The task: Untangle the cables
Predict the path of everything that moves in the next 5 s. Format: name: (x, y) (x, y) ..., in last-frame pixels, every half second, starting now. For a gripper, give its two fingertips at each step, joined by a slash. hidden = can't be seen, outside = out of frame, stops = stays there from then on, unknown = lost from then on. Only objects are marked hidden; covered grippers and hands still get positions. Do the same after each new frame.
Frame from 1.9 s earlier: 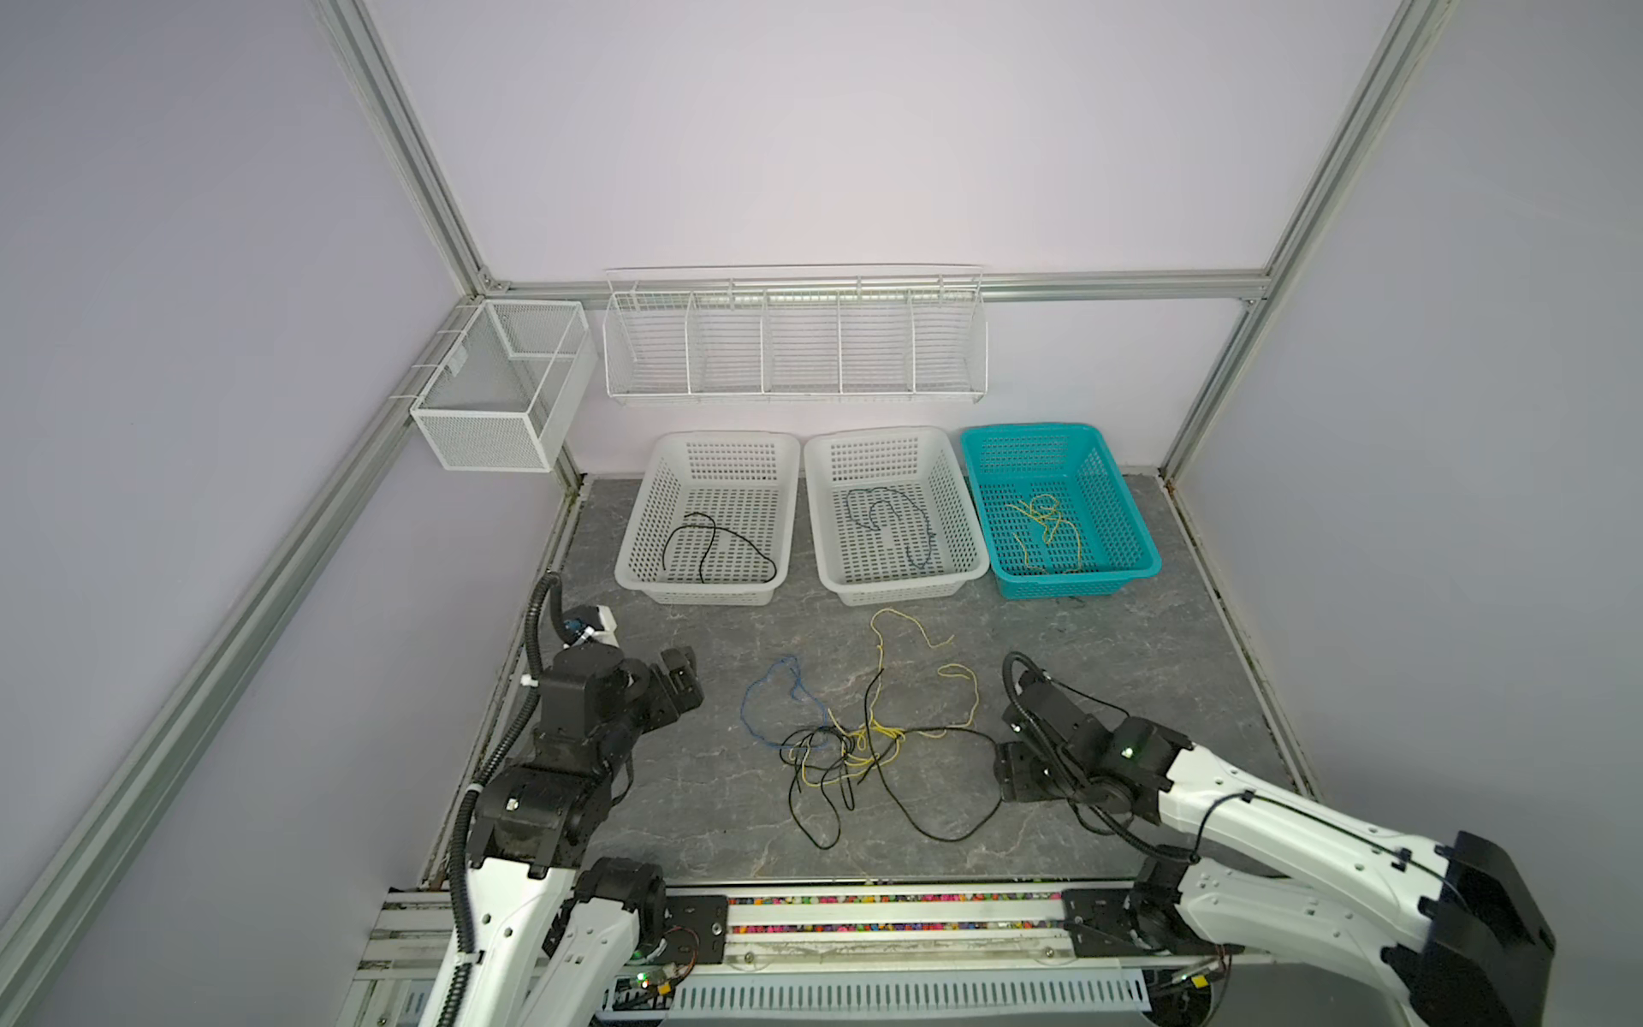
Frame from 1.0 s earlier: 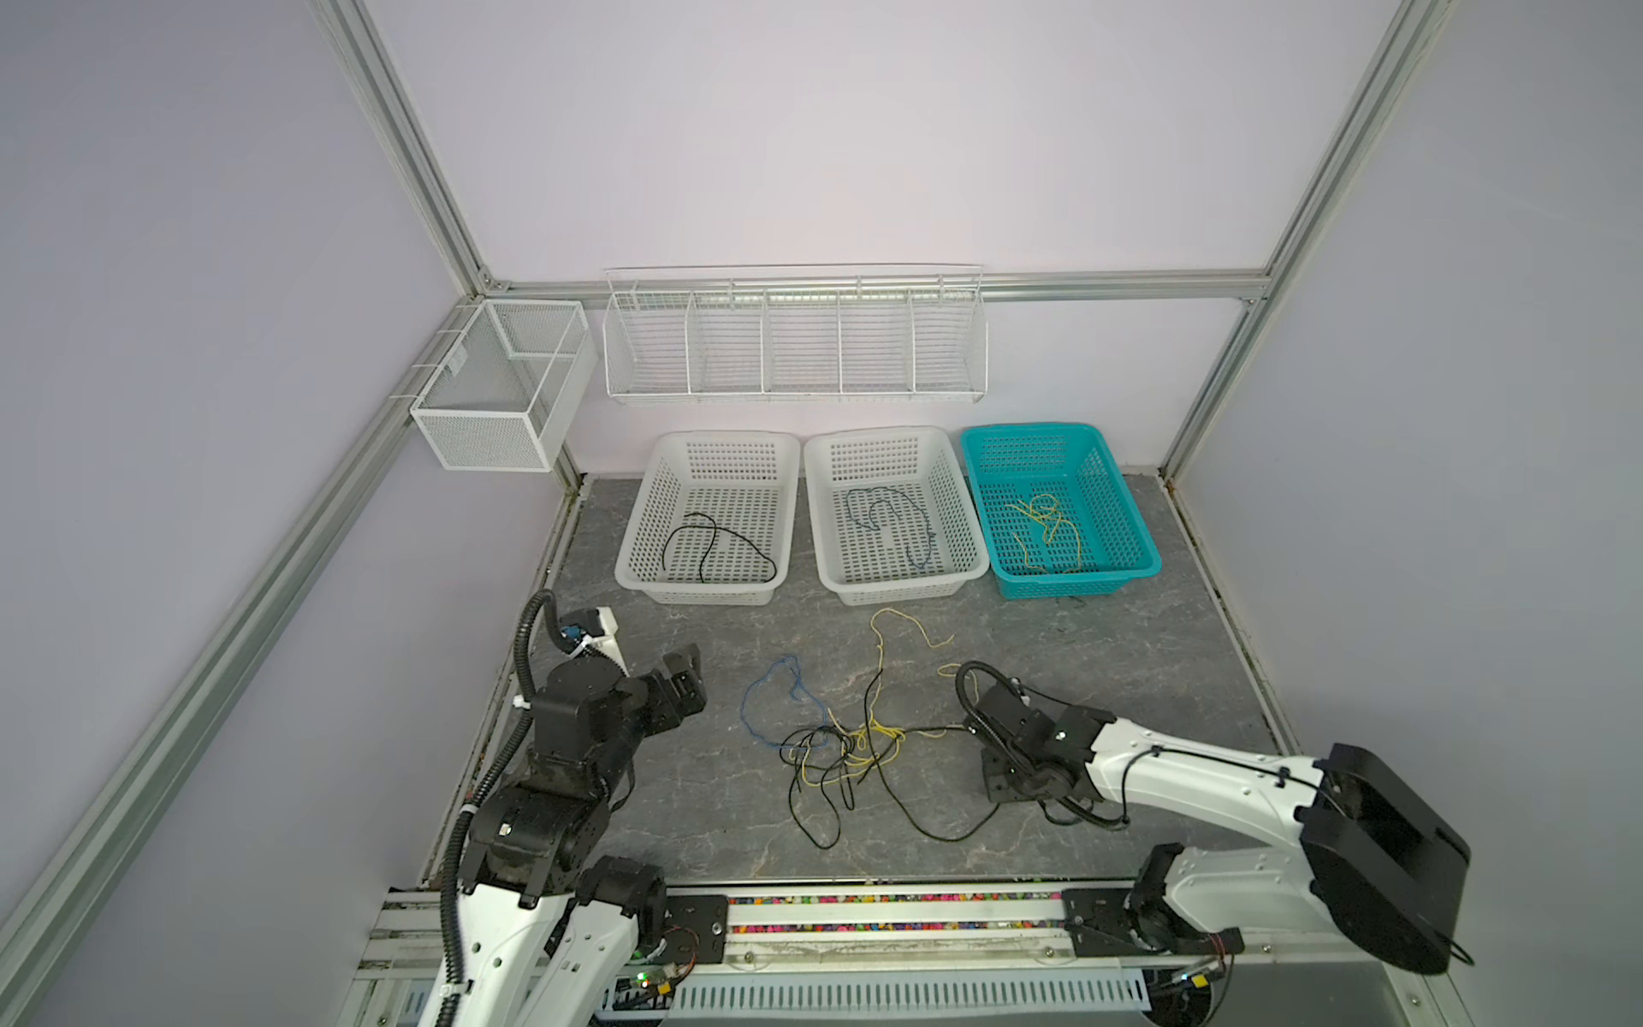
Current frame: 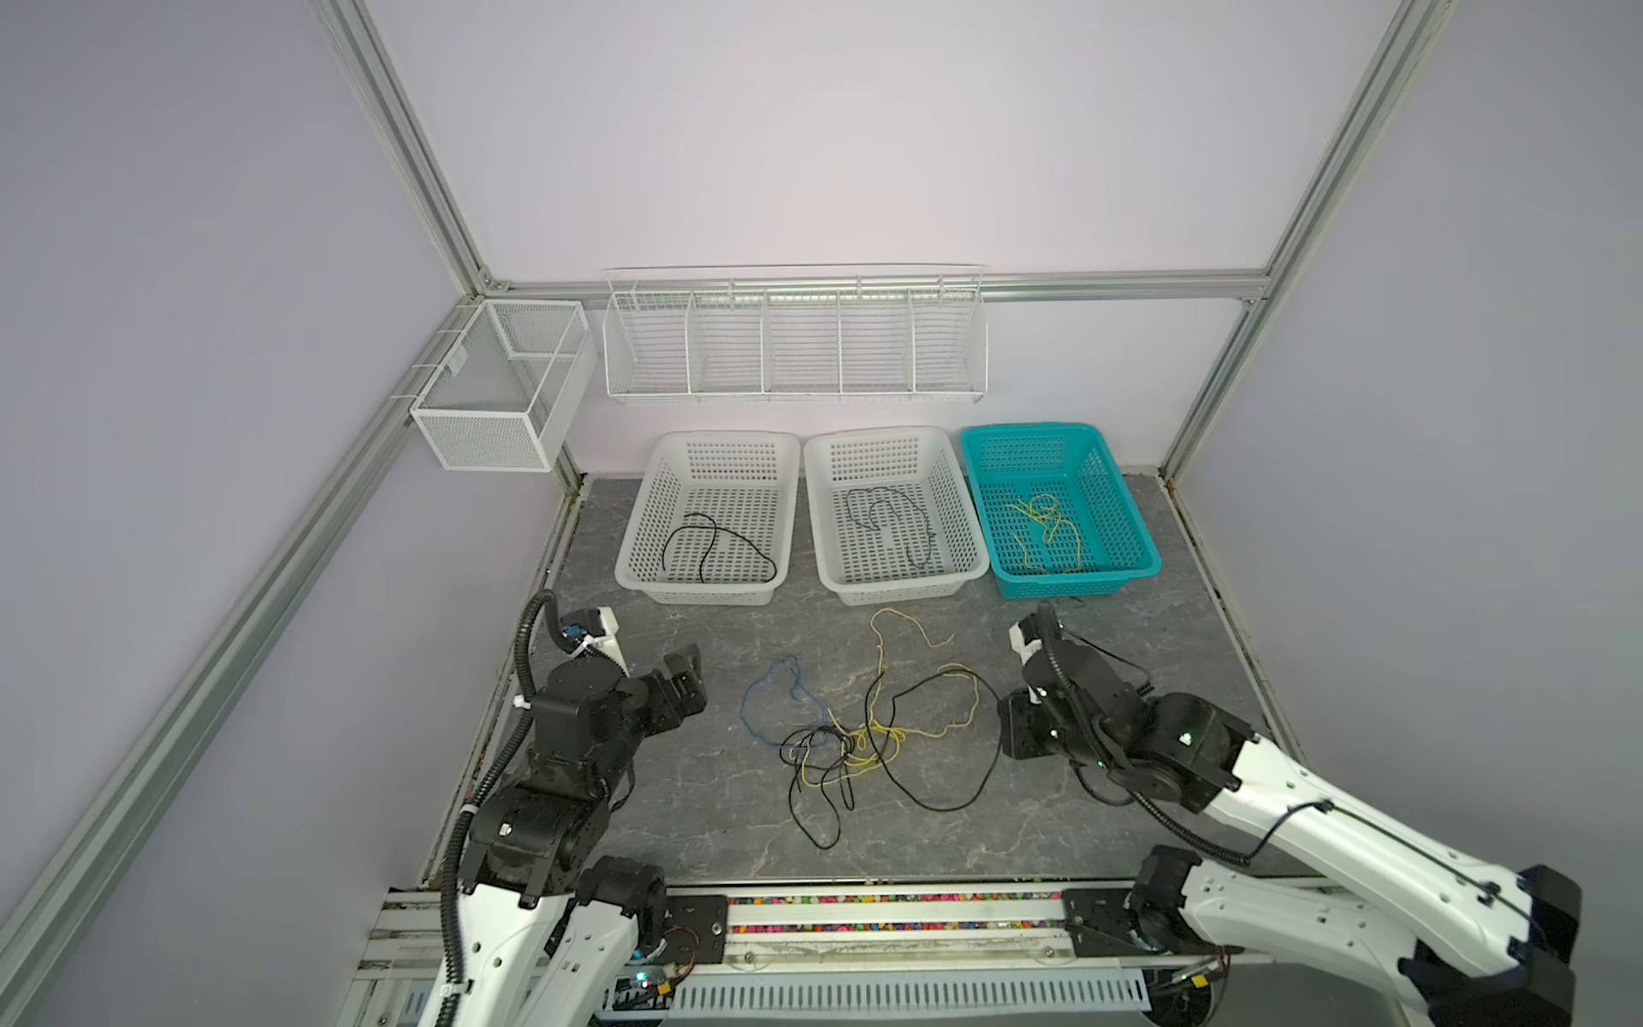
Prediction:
black cable: (940, 737) (900, 633) (830, 520) (776, 488) (756, 465) (739, 444) (737, 433) (737, 452) (750, 479) (758, 516) (751, 567)
right gripper: (999, 729)/(1001, 739) (951, 579)/(954, 587) (872, 452)/(875, 460) (816, 408)/(819, 415) (803, 379)/(805, 387) (795, 352)/(795, 360) (805, 330)/(805, 338) (795, 358)/(795, 366) (796, 398)/(796, 406) (792, 456)/(793, 464) (775, 515)/(778, 523)

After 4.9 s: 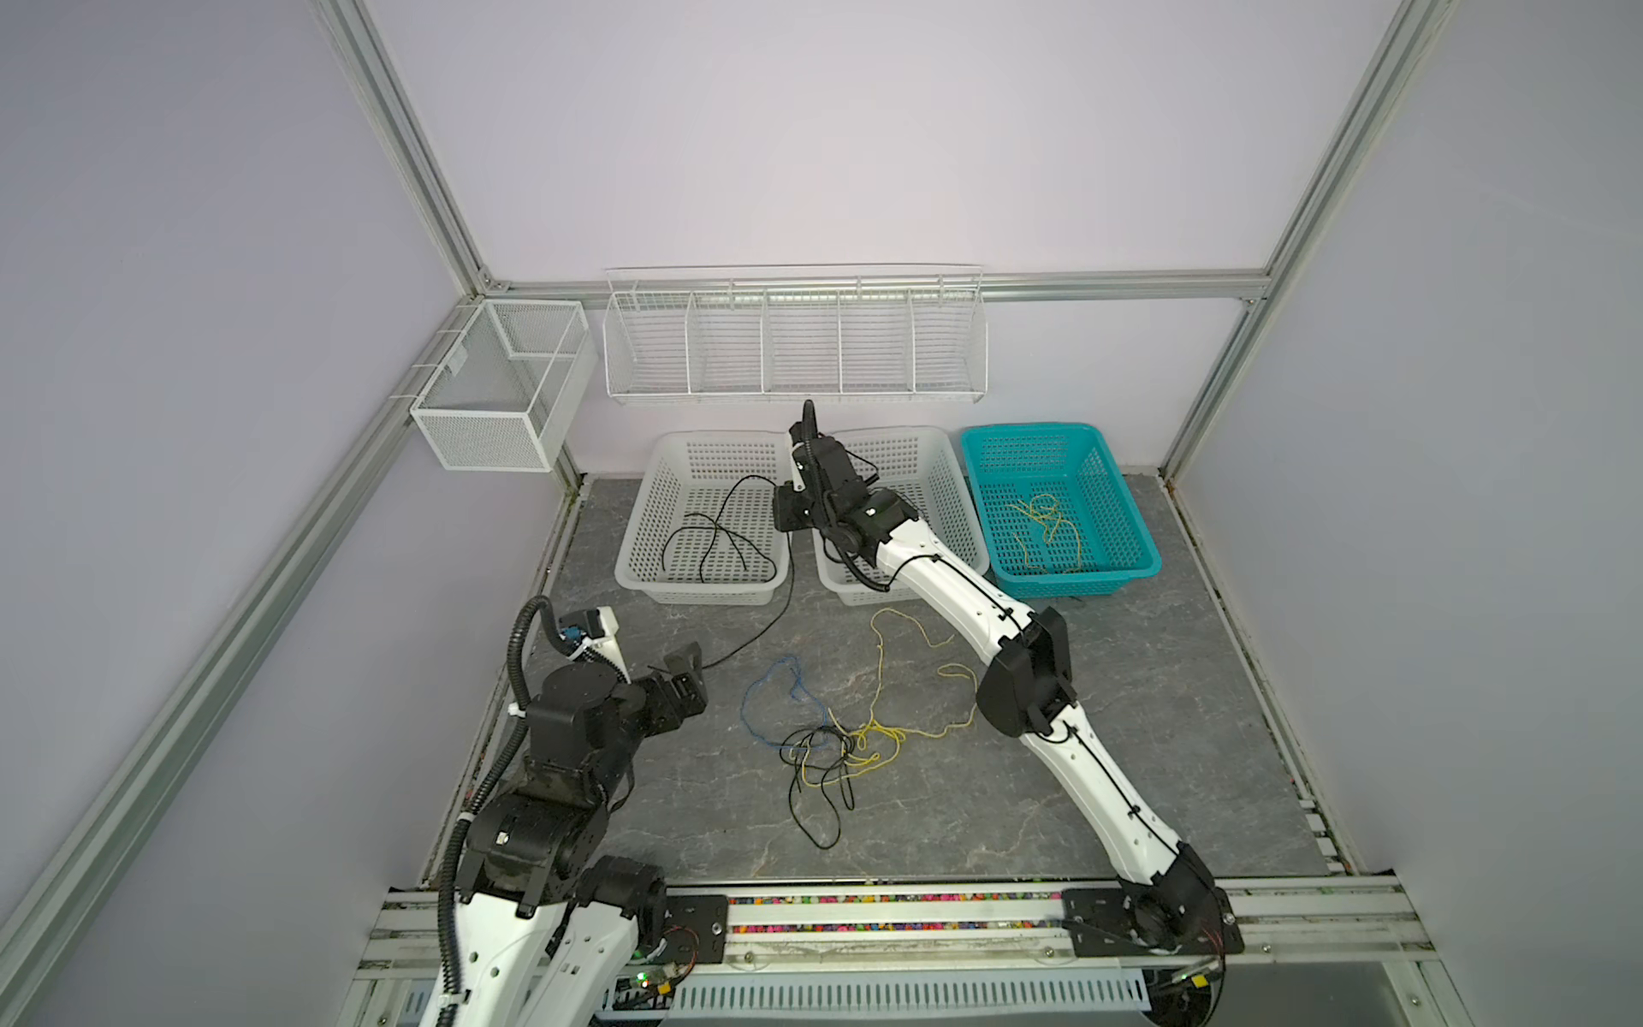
black cable: (752, 565) (746, 574) (750, 588) (750, 588) (750, 588) (750, 588) (750, 588) (750, 588) (751, 596) (751, 602) (746, 584)
left gripper: (670, 652)/(696, 647) (670, 652)/(696, 645) (673, 650)/(698, 644) (678, 650)/(703, 644) (716, 644)/(734, 668) (688, 679)/(715, 672) (686, 680)/(711, 674) (691, 675)/(706, 674) (689, 678)/(698, 678) (683, 672)/(691, 672) (683, 604)/(691, 606)
right gripper: (778, 513)/(780, 521) (765, 522)/(769, 529) (744, 537)/(763, 562) (768, 529)/(793, 562) (896, 598)/(922, 647) (952, 635)/(982, 698) (958, 650)/(992, 717) stops

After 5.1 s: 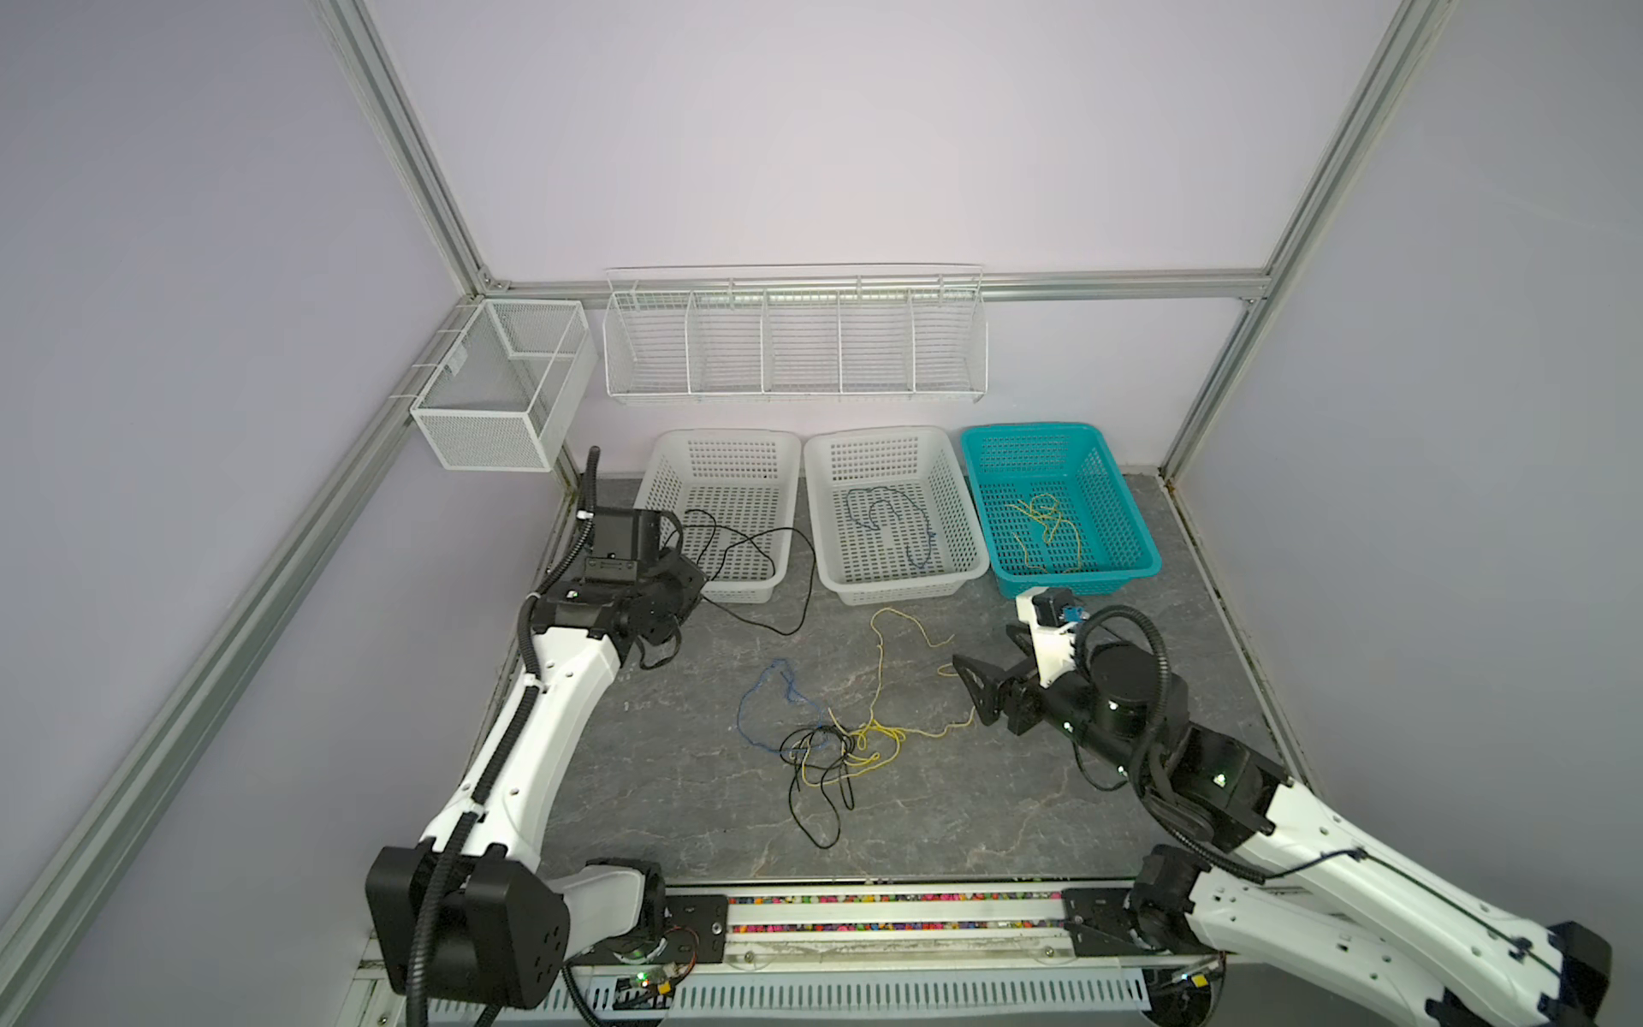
black cable: (744, 580) (733, 562) (721, 545) stops
yellow cable: (855, 747) (855, 747) (855, 747) (855, 747) (855, 747) (855, 747) (855, 747) (856, 745) (860, 736) (864, 726) (872, 712)
left gripper: (683, 591)/(691, 593) (676, 564)/(684, 565) (669, 537)/(677, 538) (683, 523)/(691, 523) (721, 528)/(735, 527) (714, 532)/(741, 529) (726, 615)/(750, 617) (743, 651)/(756, 684) (777, 660)/(788, 688) (810, 668)/(819, 692) (847, 681)/(854, 702)
right gripper: (952, 657)/(988, 721) (948, 659)/(983, 722) (943, 661)/(979, 723) (939, 662)/(975, 724) (934, 663)/(969, 726) (909, 686)/(943, 738) (863, 727)/(897, 763) (887, 725)/(914, 752) (894, 715)/(914, 736) (901, 706)/(914, 721) (909, 694)/(916, 704)

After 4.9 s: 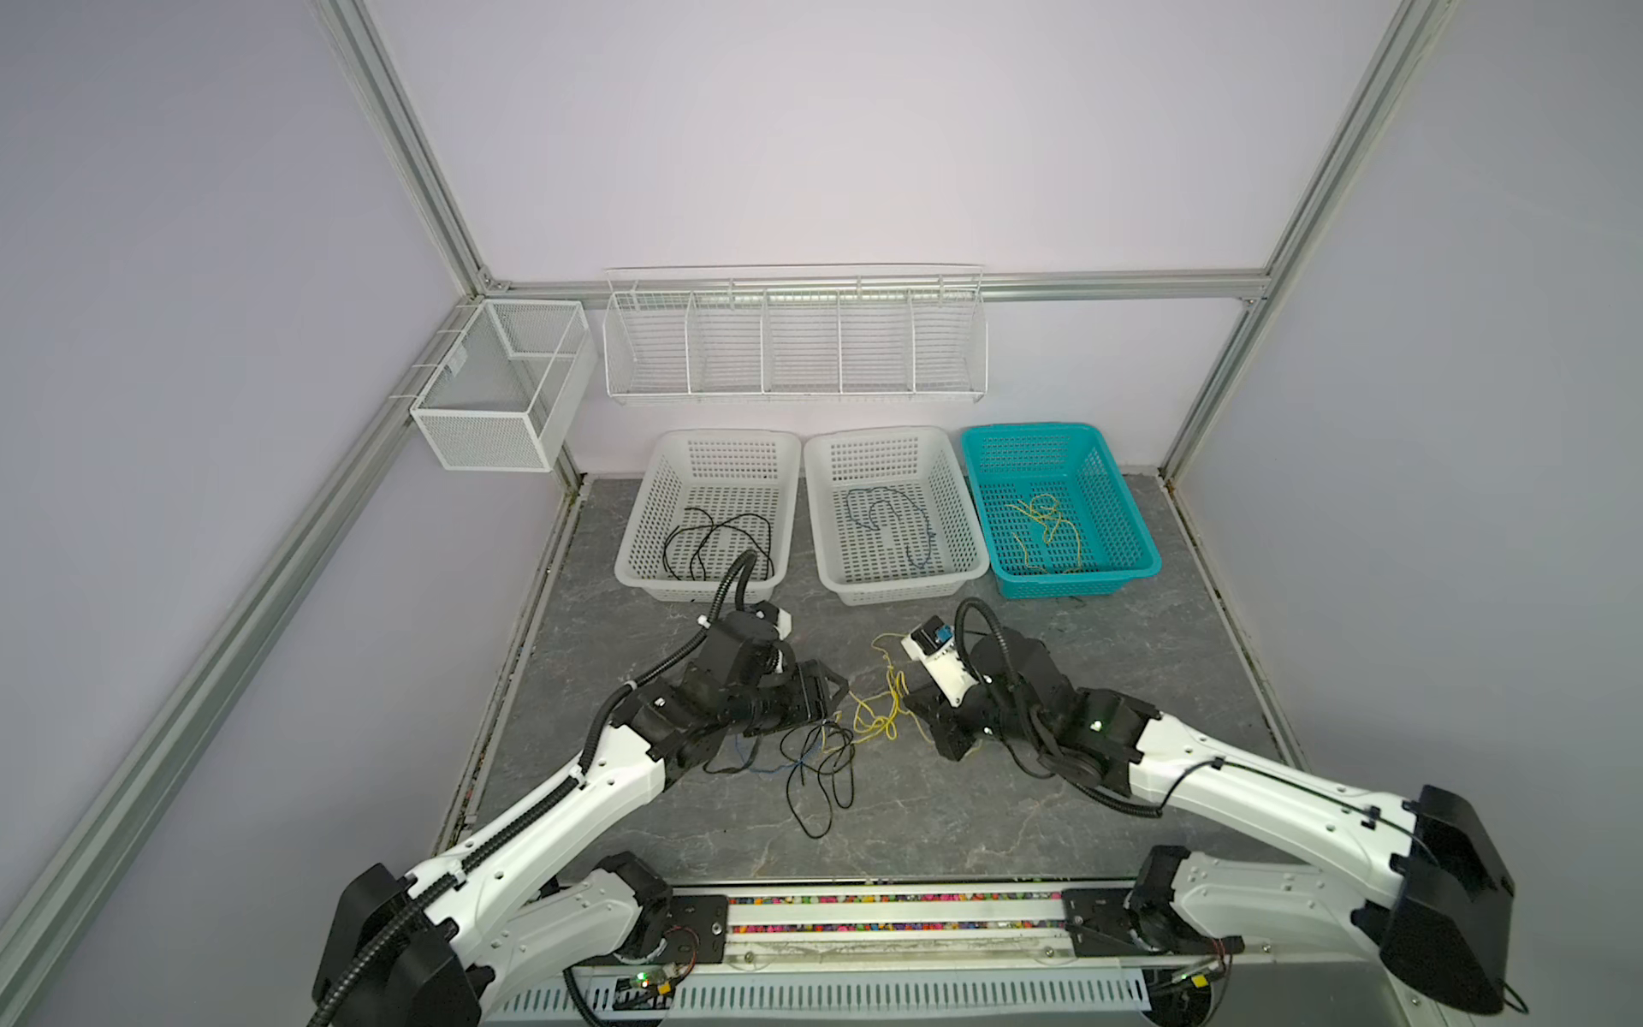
black cable: (819, 773) (840, 762) (857, 753) (872, 745) (863, 735) (818, 724) (761, 714) stops
blue cable: (783, 716) hidden hidden hidden (859, 718) (823, 717) (764, 707) stops
yellow cable: (901, 693) (910, 678) (911, 678) (911, 681) (900, 682) (873, 681) (902, 675) (972, 611) (1046, 520) (1040, 501) (1020, 523)
yellow cable: (886, 701) (901, 684) (905, 685) (906, 690) (895, 698) (866, 709) (800, 742) (787, 757) stops
yellow cable: (868, 719) (889, 685) (893, 678) (893, 678) (873, 677) (822, 676) (765, 668) stops
left gripper: (837, 675)/(845, 696) (886, 705)/(892, 726) (890, 708)/(894, 725) (882, 703)/(886, 716) (850, 699)/(852, 709) (781, 694)/(782, 704) (733, 689)/(733, 700) stops
right gripper: (906, 698)/(914, 709) (919, 677)/(925, 685) (920, 674)/(925, 682) (918, 677)/(923, 684) (909, 680)/(914, 688) (892, 687)/(897, 695) (915, 673)/(920, 680) (974, 631)/(979, 640) (1032, 544)/(1037, 554) (1025, 471)/(1030, 483) (1001, 484)/(1010, 506)

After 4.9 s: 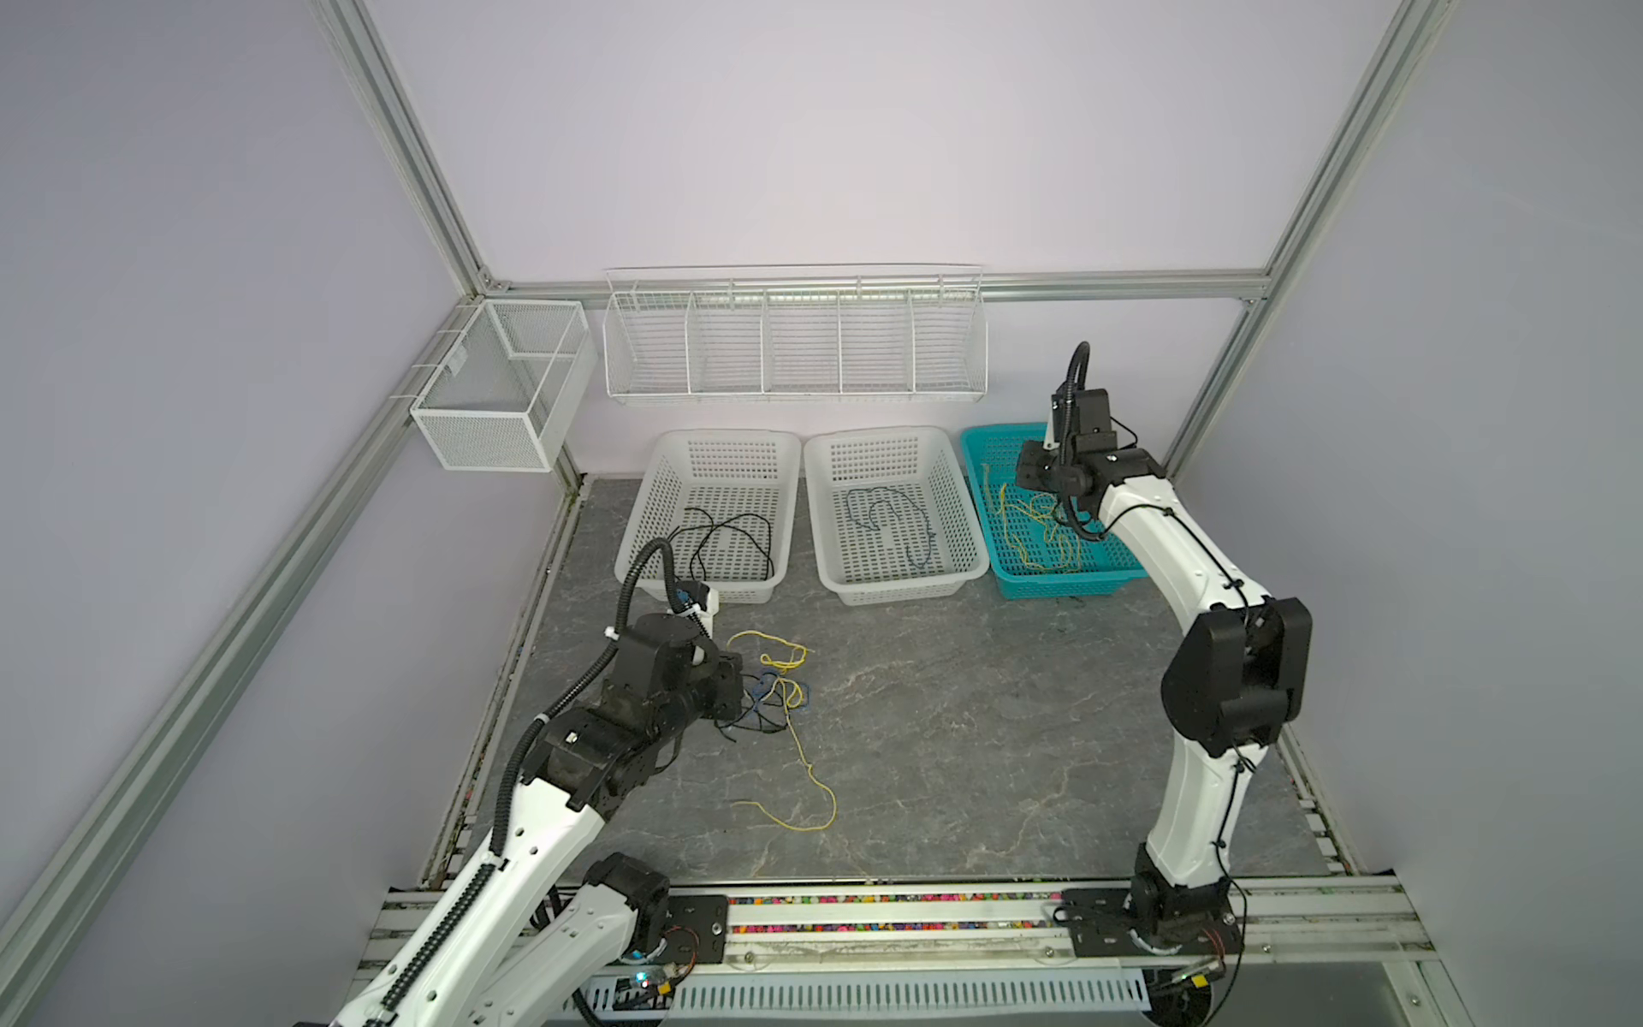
black cable: (752, 709) (752, 709) (752, 709) (752, 709) (749, 709) (756, 702) (770, 711) (778, 724) (772, 720) (768, 716) (806, 726)
blue cable: (757, 698) (757, 698) (757, 698) (757, 698) (757, 701) (773, 705) (817, 728) (865, 754) (832, 764) (809, 791) (836, 747)
yellow cable: (793, 760) (793, 760) (795, 761) (798, 763) (801, 761) (808, 752) (845, 749) (909, 761) (903, 839) (899, 911) (914, 830)
yellow cable: (770, 657) (769, 657) (767, 656) (764, 655) (761, 655) (758, 655) (753, 658) (745, 662) (741, 658) (739, 655) (757, 695)
right gripper: (1019, 465)/(1024, 485) (929, 561)/(952, 590) (845, 674)/(878, 707) (800, 768)/(829, 797) (810, 787)/(827, 806) (830, 789)/(839, 800) (880, 798)/(887, 808) (945, 818)/(953, 828) (938, 870)/(947, 880) (929, 919)/(940, 929) (931, 845)/(937, 854)

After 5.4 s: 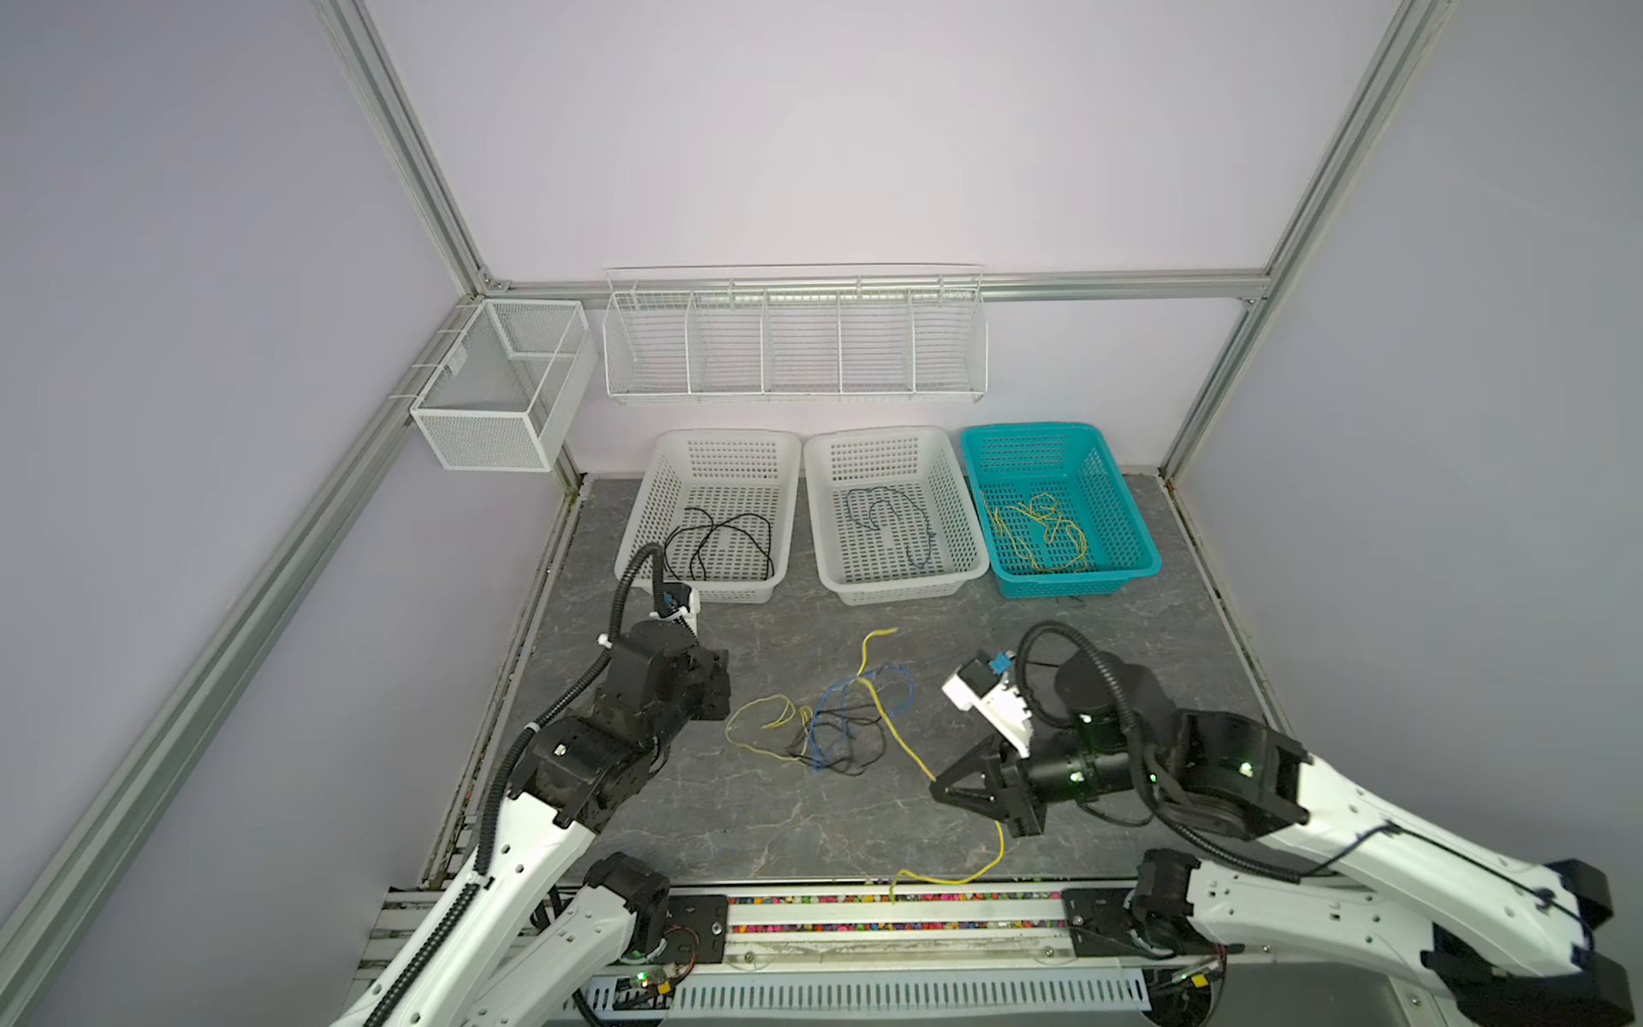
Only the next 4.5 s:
black cable: (837, 734) (950, 730) (970, 744) stops
blue cable: (857, 711) (979, 754) (1005, 785) stops
yellow cable: (927, 765) (966, 714) (1028, 604) (1062, 545) (1053, 534) (1043, 537) stops
yellow cable: (770, 727) (919, 779) stops
left gripper: (724, 660)/(727, 691) (749, 653)/(779, 648) (753, 648)/(779, 645) (738, 654)/(760, 651) stops
right gripper: (932, 786)/(934, 793) (969, 731)/(972, 739) (1027, 613)/(1032, 621) (1077, 521)/(1082, 531) (1070, 484)/(1075, 495) (1051, 493)/(1057, 505) (1041, 499)/(1052, 513) (1029, 525)/(1042, 544) (1010, 551)/(1020, 574) (999, 547)/(1009, 570)

